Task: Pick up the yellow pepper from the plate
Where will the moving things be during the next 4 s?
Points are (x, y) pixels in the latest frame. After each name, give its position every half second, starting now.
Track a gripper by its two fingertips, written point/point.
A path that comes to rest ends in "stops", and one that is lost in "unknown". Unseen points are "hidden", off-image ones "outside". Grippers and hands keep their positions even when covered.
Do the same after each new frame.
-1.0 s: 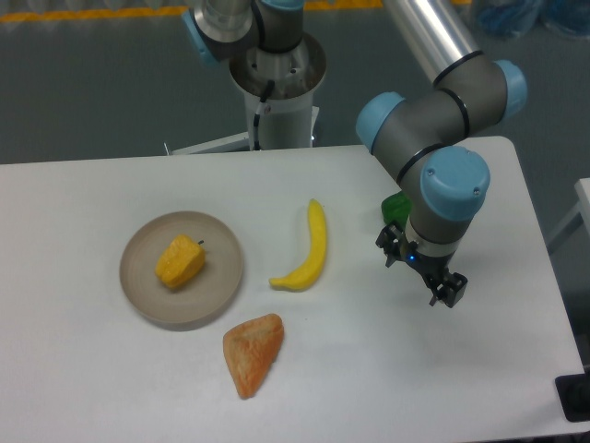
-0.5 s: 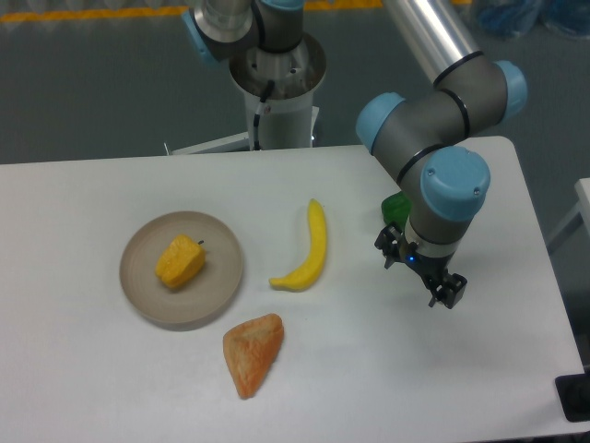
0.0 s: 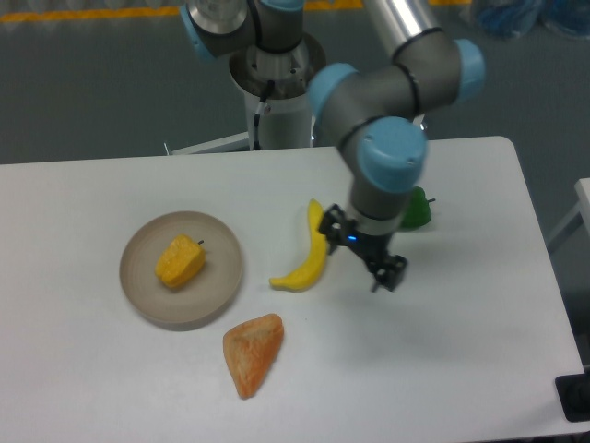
yellow pepper: (181, 261) (181, 261) (180, 261) (178, 261) (200, 269) (252, 285) (361, 280) (397, 278) (400, 287)
gripper: (385, 286)/(343, 253) (264, 274)/(225, 242) (197, 272)/(161, 241) (193, 267)/(158, 239) (183, 262)/(183, 262) (253, 282)/(252, 282) (368, 275)/(367, 275) (401, 271)/(400, 270) (405, 284)/(403, 282)

